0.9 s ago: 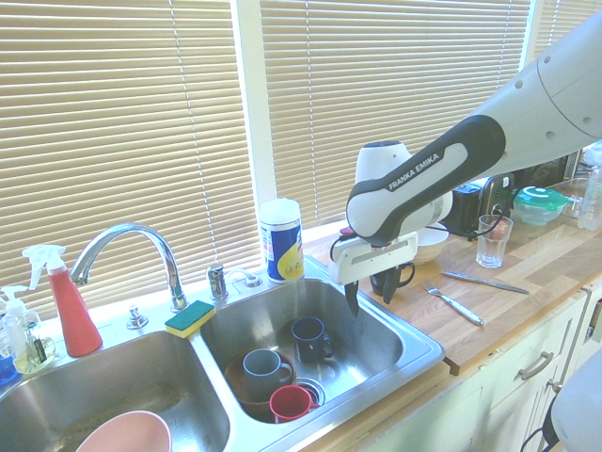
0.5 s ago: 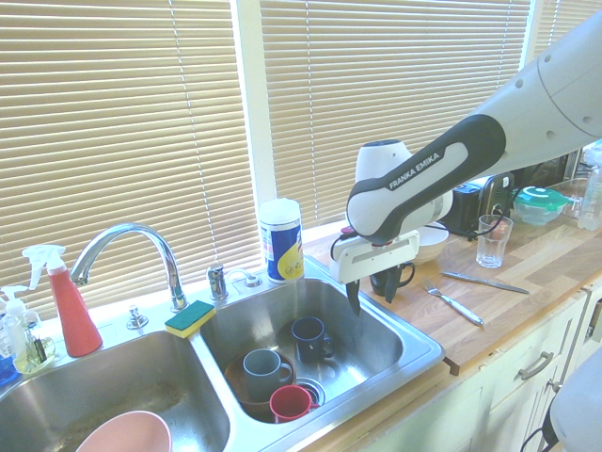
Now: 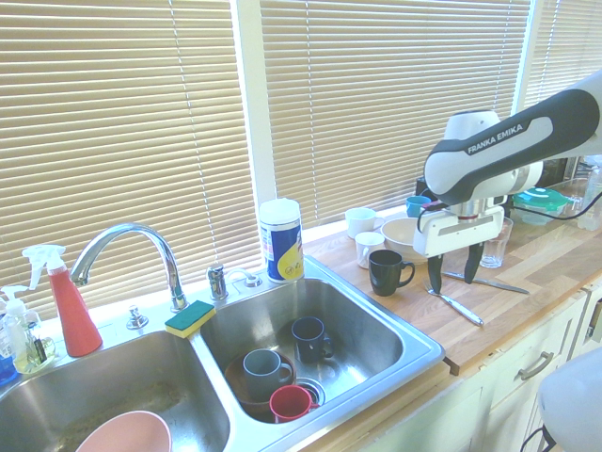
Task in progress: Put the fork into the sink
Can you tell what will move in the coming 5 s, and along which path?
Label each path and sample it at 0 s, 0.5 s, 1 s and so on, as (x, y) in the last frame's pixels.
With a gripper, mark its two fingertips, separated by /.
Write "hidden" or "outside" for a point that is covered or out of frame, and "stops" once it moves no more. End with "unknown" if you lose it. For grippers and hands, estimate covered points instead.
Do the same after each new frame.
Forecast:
silver fork: (453, 303) (453, 303) (453, 303) (453, 303) (451, 304) (450, 281) (436, 258) (334, 284) (310, 326) (305, 360) (306, 376)
robot gripper: (436, 294)/(468, 283) (443, 312)/(472, 301) (448, 321)/(472, 311) (452, 318)/(468, 311) (455, 317)/(463, 313) (457, 294)/(463, 291) (444, 270)/(451, 267) (339, 293)/(348, 289) (313, 341)/(323, 336) (308, 373)/(317, 369) (310, 383)/(318, 379)

